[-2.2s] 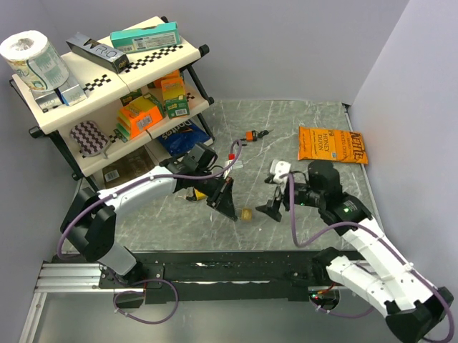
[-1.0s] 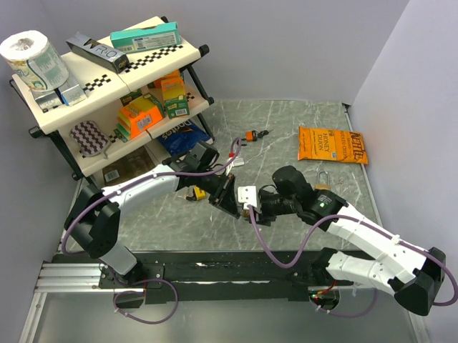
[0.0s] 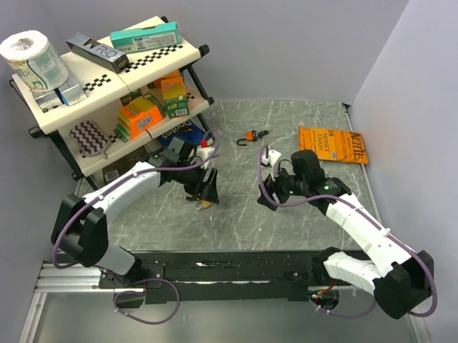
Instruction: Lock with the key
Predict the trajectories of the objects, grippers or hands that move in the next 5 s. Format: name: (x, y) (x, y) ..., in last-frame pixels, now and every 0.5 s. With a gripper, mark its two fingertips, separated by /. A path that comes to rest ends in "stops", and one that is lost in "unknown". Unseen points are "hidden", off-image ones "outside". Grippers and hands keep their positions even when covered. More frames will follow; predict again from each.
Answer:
small brass padlock: (204, 205) (203, 205) hidden hidden hidden hidden hidden hidden hidden (248, 197) (248, 198)
robot's left gripper: (207, 196)/(218, 202) (199, 200)/(209, 208) (201, 200)/(211, 209) (202, 201)/(210, 210) (209, 203)/(213, 209) (233, 198)/(230, 206) (251, 198)/(245, 204) (247, 187)/(232, 206) (193, 177)/(203, 203) (169, 168)/(189, 177) (174, 170)/(193, 179)
robot's right gripper: (258, 201)/(268, 187) (261, 201)/(272, 187) (261, 200)/(273, 187) (261, 201)/(273, 187) (269, 198)/(281, 186) (291, 185)/(305, 182) (295, 187)/(309, 184) (293, 189)/(308, 184) (256, 200)/(267, 186) (242, 207)/(250, 192) (244, 206)/(251, 193)

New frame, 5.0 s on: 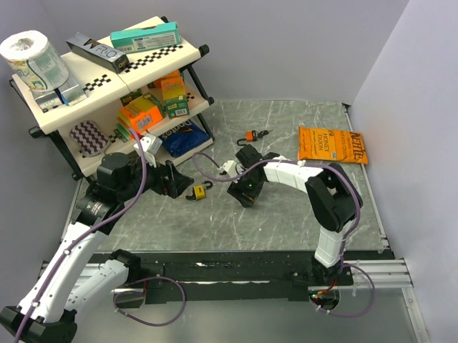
small brass padlock: (248, 198) hidden (284, 186) stops
orange padlock: (248, 137) (248, 137) (248, 137) (248, 137) (248, 137) (248, 137) (248, 137) (248, 138) (248, 142) (237, 176) (233, 182)
black-headed keys: (263, 134) (263, 134) (263, 134) (263, 134) (263, 134) (263, 134) (263, 134) (263, 134) (261, 140) (251, 176) (250, 181)
robot's left gripper: (173, 170)/(192, 179) (177, 171)/(195, 181) (187, 179)/(203, 196) (195, 181)/(208, 198) (204, 167)/(217, 184) (230, 133)/(242, 148) (231, 136)/(242, 144) (233, 135)/(239, 140) (239, 142)/(240, 143) (226, 174)/(226, 174) (227, 171)/(228, 173)
robot's right gripper: (244, 207)/(251, 193) (251, 198)/(256, 191) (277, 185)/(285, 183) (283, 185)/(292, 184) (277, 187)/(296, 186) (277, 170)/(299, 168) (281, 167)/(303, 165) (281, 168)/(303, 166) (282, 167)/(304, 165) (279, 174)/(299, 170) (269, 181)/(285, 177)

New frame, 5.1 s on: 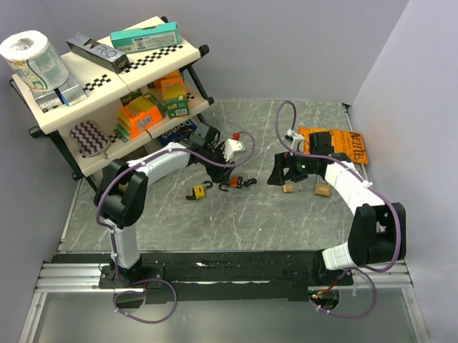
orange padlock: (233, 183) (233, 183) (234, 183) (235, 184) hidden hidden hidden hidden (247, 185) (245, 193) (243, 196)
black-headed keys: (250, 182) (250, 183) (250, 183) (250, 184) hidden (264, 192) (263, 191) (263, 190) (264, 191) (264, 197) (263, 202)
robot's left gripper: (224, 169)/(228, 181) (229, 174)/(227, 190) (238, 179)/(235, 190) (235, 182)/(233, 190) (249, 175)/(245, 185) (252, 175)/(249, 185) (252, 175)/(249, 185) (250, 169)/(246, 188) (226, 175)/(223, 194) (231, 197)/(229, 210) (232, 200)/(232, 201)
robot's right gripper: (268, 182)/(284, 178) (270, 179)/(285, 177) (275, 175)/(290, 174) (274, 174)/(287, 174) (264, 174)/(274, 174) (253, 180)/(259, 178) (252, 181)/(255, 180) (252, 181)/(254, 181) (255, 184)/(257, 181) (251, 193)/(252, 189) (250, 195)/(250, 192)

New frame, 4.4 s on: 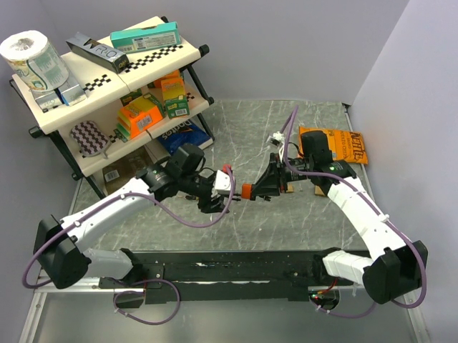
orange padlock: (245, 192) (243, 195) (238, 206) (241, 202) (243, 202) (243, 202) (241, 202) (241, 201) (241, 201) (243, 204) (244, 204)
black-headed keys: (264, 197) (263, 201) (256, 210) (260, 208) stops
robot's left gripper: (230, 197)/(229, 211) (232, 200)/(232, 201) (226, 206)/(226, 206) (230, 204)/(230, 204) (233, 204)/(233, 204) (232, 202)/(232, 207) (229, 204)/(229, 209) (230, 207)/(230, 207) (232, 208)/(232, 208) (237, 210)/(237, 211) (238, 212)/(238, 213)
robot's right gripper: (251, 192)/(252, 189) (250, 195)/(250, 192) (254, 192)/(258, 179) (250, 209)/(252, 190) (246, 209)/(246, 202) (245, 209)/(245, 203) (245, 209)/(245, 202) (244, 208)/(244, 202) (243, 208)/(243, 202) (244, 211)/(245, 206) (244, 214)/(245, 209)

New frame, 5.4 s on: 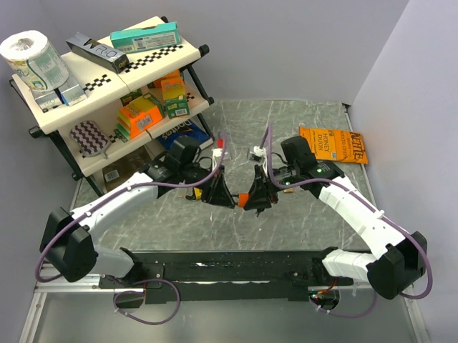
orange padlock: (242, 199) (242, 190) (240, 189) (237, 189) (236, 191) (235, 194) (228, 176) (223, 168) (229, 187) (230, 188) (229, 192)
black-headed keys: (258, 209) (258, 200) (258, 201) (255, 201) (253, 201) (250, 205) (256, 198) (264, 200) (266, 190) (267, 186) (268, 187)
robot's left gripper: (234, 204)/(234, 205) (230, 182)/(231, 190) (233, 183)/(234, 185) (231, 185)/(231, 185) (228, 188)/(228, 188) (228, 189)/(228, 189) (223, 175)/(223, 175) (215, 163)/(215, 163) (223, 184)/(223, 184) (224, 184)/(224, 184) (223, 188)/(223, 188)
robot's right gripper: (243, 208)/(244, 202) (244, 198)/(244, 193) (241, 195)/(241, 191) (245, 197)/(245, 188) (252, 196)/(252, 190) (248, 199)/(248, 199) (256, 192)/(256, 192) (264, 191)/(264, 191) (266, 187)/(266, 187) (268, 182)/(268, 182) (264, 180)/(274, 180)

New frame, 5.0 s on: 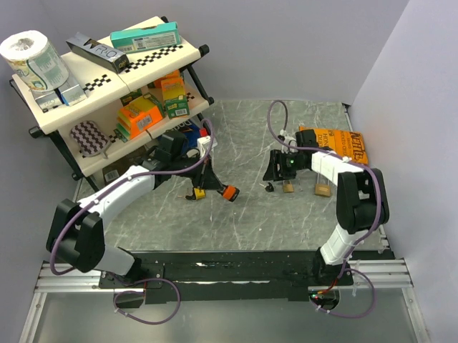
orange padlock: (229, 192) (231, 196) (233, 198) (233, 198) hidden hidden (251, 174) hidden hidden hidden hidden
robot's left gripper: (223, 188)/(223, 188) (227, 191)/(227, 191) (230, 191)/(230, 191) (230, 191)/(230, 191) (231, 190)/(231, 190) (216, 187)/(223, 187) (182, 155)/(199, 168) (177, 159)/(196, 168) (177, 162)/(196, 170) (180, 174)/(198, 182) (183, 179)/(197, 192)
robot's right gripper: (264, 179)/(274, 179) (245, 187)/(257, 170) (233, 206)/(241, 185) (233, 204)/(240, 188) (233, 202)/(238, 190) (240, 194)/(247, 184) (247, 182)/(257, 180) (242, 185)/(253, 184) (244, 189)/(255, 189) (240, 187)/(258, 187) (234, 167)/(255, 163)

